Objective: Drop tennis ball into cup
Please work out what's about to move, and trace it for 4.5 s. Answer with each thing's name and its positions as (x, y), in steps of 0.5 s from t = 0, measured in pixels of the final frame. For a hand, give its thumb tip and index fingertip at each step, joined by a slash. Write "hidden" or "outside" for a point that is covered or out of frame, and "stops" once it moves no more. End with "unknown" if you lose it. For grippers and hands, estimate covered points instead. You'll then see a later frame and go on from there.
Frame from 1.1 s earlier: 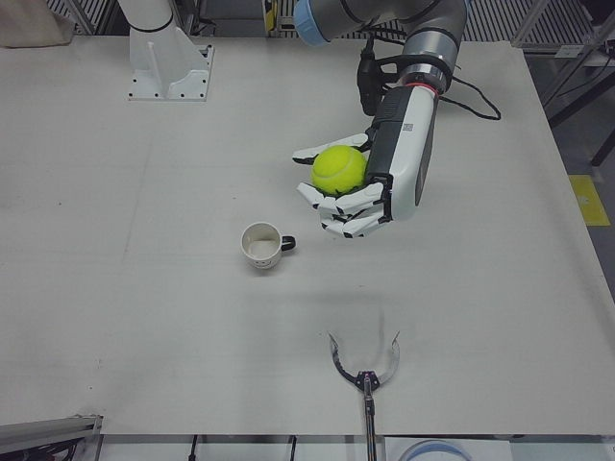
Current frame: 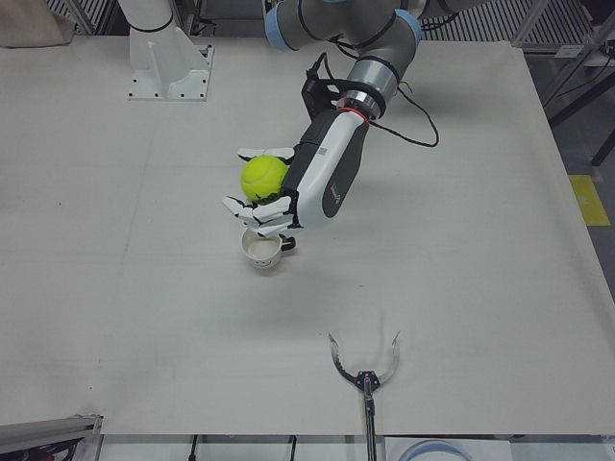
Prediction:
yellow tennis ball: (265, 179) (251, 185) (238, 193) (228, 204) (244, 223) (260, 242) (264, 247) stops
robot hand: (239, 153)/(224, 200) (229, 157)/(210, 209) (220, 163)/(198, 218) (211, 173)/(191, 229) (214, 178)/(197, 249) (216, 182)/(203, 269) (210, 180)/(204, 276) (211, 181)/(213, 286) (238, 198)/(253, 317) (258, 211)/(283, 340)

